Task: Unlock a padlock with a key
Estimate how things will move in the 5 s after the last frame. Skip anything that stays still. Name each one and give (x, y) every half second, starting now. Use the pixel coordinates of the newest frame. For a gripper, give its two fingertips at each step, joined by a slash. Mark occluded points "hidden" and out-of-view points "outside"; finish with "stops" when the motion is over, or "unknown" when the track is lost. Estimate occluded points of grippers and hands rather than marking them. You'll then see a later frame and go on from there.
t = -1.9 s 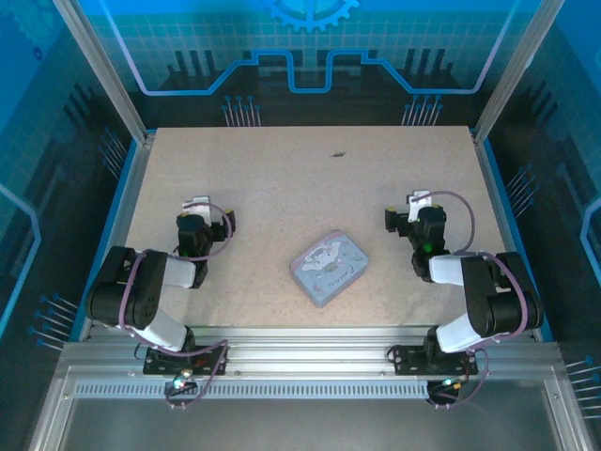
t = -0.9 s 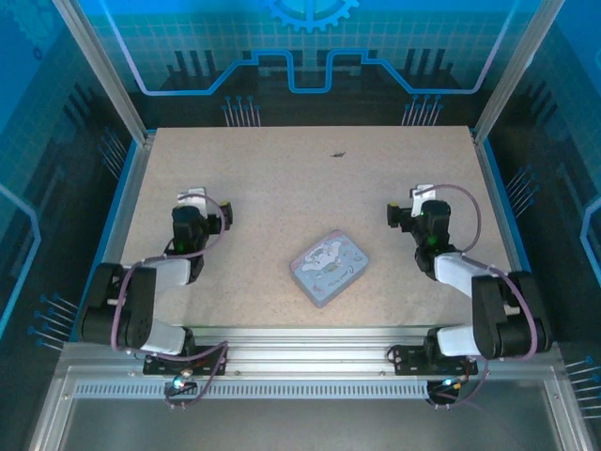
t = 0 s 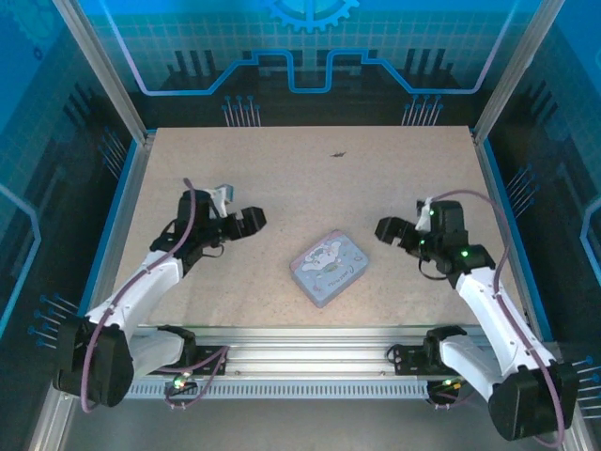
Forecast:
light blue cartoon tin box: (330, 268) (328, 267) (325, 266) (308, 256) (303, 254) (302, 252) (299, 246) (296, 240) (301, 227) stops
small metal padlock: hidden hidden hidden hidden hidden (280, 266) (285, 265) (291, 264) (301, 251) stops
robot's left gripper: (240, 219)/(263, 214) (281, 252)/(299, 251) (293, 258)/(302, 257) (284, 268)/(292, 267) (276, 266)/(292, 264) (263, 218)/(284, 215) (279, 220)/(295, 219) (264, 228)/(277, 226) (268, 224)/(280, 221) (266, 223)/(283, 218) (253, 230)/(273, 226)
robot's right gripper: (382, 225)/(407, 239) (362, 264)/(382, 277) (349, 254)/(362, 262) (313, 219)/(327, 226) (307, 216)/(329, 222) (328, 262)/(349, 269) (315, 264)/(330, 273) (316, 232)/(329, 239) (317, 211)/(331, 218) (317, 211)/(337, 219) (333, 189)/(355, 197)

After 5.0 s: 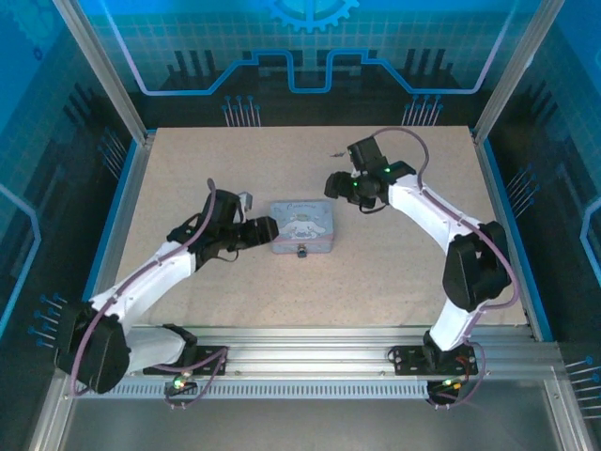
small metal keys: (338, 154) hidden hidden (338, 154) (338, 154) (338, 154) (334, 155) (316, 158) stops
robot's left gripper: (253, 231)/(274, 227) (247, 253)/(268, 250) (245, 260)/(266, 254) (251, 261)/(271, 254) (253, 259)/(273, 253) (254, 262)/(274, 256) (255, 266)/(274, 260) (257, 267)/(276, 260) (256, 269)/(275, 262) (256, 269)/(275, 262) (256, 264)/(275, 258)
robot's right gripper: (333, 188)/(355, 196) (328, 167)/(349, 176) (336, 154)/(350, 165) (337, 147)/(348, 158) (340, 149)/(344, 154) (339, 140)/(346, 150) (334, 132)/(340, 143) (333, 142)/(339, 152) (325, 149)/(335, 157) (309, 155)/(318, 161) (313, 158)/(322, 163)

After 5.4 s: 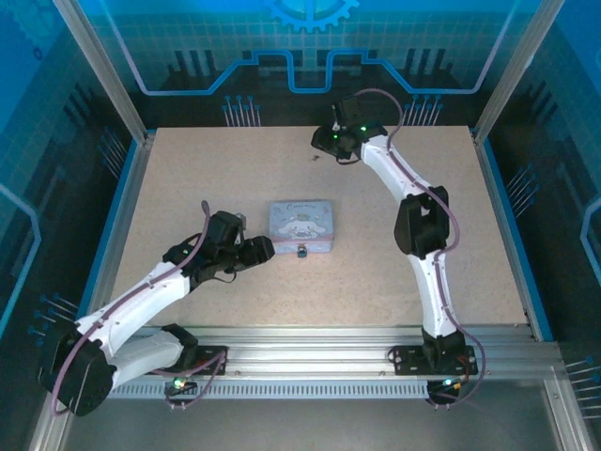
robot's left gripper: (247, 252)/(268, 246) (238, 239)/(261, 234) (253, 212)/(278, 207) (287, 173)/(310, 170) (303, 160)/(323, 156) (302, 165)/(321, 159) (303, 165)/(321, 158) (307, 158)/(323, 152) (311, 153)/(320, 149) (314, 153)/(314, 153) (310, 158)/(310, 158)
robot's right gripper: (318, 140)/(329, 146) (328, 157)/(341, 162) (342, 177)/(357, 183) (362, 197)/(378, 203) (369, 217)/(385, 223) (366, 223)/(383, 230) (359, 226)/(375, 232) (361, 224)/(377, 231) (365, 226)/(380, 232) (372, 222)/(388, 229) (373, 225)/(388, 233)

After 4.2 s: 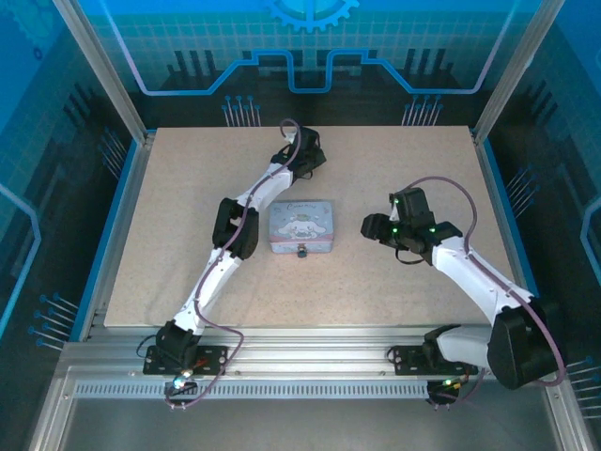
small metal keys: hidden hidden hidden (309, 162) (301, 182) (303, 212) (307, 222) (311, 226) (315, 226) (313, 220) (312, 216)
robot's left gripper: (313, 154)/(317, 152) (314, 153)/(314, 153) (306, 159)/(306, 159) (305, 148)/(305, 148) (297, 174)/(297, 174) (297, 207)/(297, 207) (306, 217)/(306, 217) (309, 220)/(309, 220) (305, 220)/(314, 220) (293, 217)/(303, 218) (299, 213)/(305, 212)
robot's right gripper: (368, 225)/(383, 232) (373, 221)/(389, 229) (373, 224)/(389, 232) (372, 223)/(387, 231) (354, 208)/(365, 211) (322, 216)/(331, 214) (311, 226)/(318, 221) (311, 228)/(313, 227) (313, 228)/(313, 228) (320, 219)/(320, 219) (319, 210)/(319, 210)

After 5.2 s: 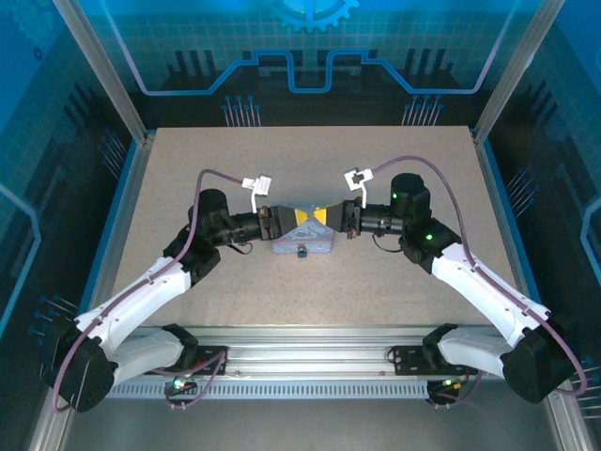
small metal keys: (311, 215) (310, 215) (311, 216) (312, 216) (312, 217) (311, 232) (311, 236) (312, 235) (315, 229) (309, 212) (302, 205)
robot's left gripper: (301, 211)/(306, 210) (305, 212)/(308, 211) (307, 211)/(308, 211) (307, 211)/(307, 211) (305, 212)/(305, 212) (305, 229)/(305, 229) (307, 232)/(307, 232) (307, 233)/(307, 233) (285, 213)/(296, 213) (280, 204)/(292, 195) (290, 191)/(295, 180)
robot's right gripper: (318, 210)/(318, 210) (315, 211)/(315, 211) (315, 214)/(315, 214) (317, 215)/(317, 215) (330, 222)/(338, 220) (322, 226)/(327, 222) (314, 232)/(316, 230) (314, 232)/(314, 232) (321, 225)/(321, 225) (318, 199)/(318, 198) (308, 196)/(308, 195)

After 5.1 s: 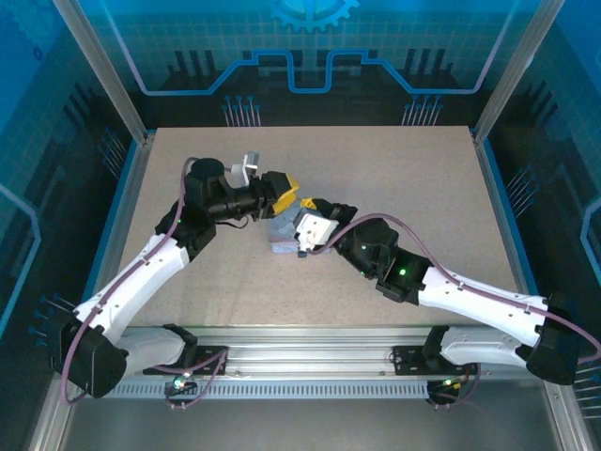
small metal keys: (300, 204) (300, 203) (300, 202) (298, 201) (297, 201) (304, 199) (314, 197) stops
robot's left gripper: (292, 189)/(296, 180) (295, 189)/(299, 178) (299, 187)/(300, 185) (300, 187)/(300, 187) (292, 185)/(292, 185) (303, 180)/(303, 180) (309, 180)/(309, 180) (310, 178)/(310, 178) (309, 179)/(310, 179) (306, 176)/(306, 176) (305, 176)/(305, 176)
robot's right gripper: (308, 199)/(308, 198) (308, 199)/(309, 198) (306, 199)/(306, 198) (305, 207)/(313, 197) (329, 204)/(343, 193) (324, 201)/(332, 199) (320, 188)/(323, 191) (319, 188)/(321, 191) (320, 189)/(320, 191) (316, 191)/(317, 193) (316, 193)/(316, 193)

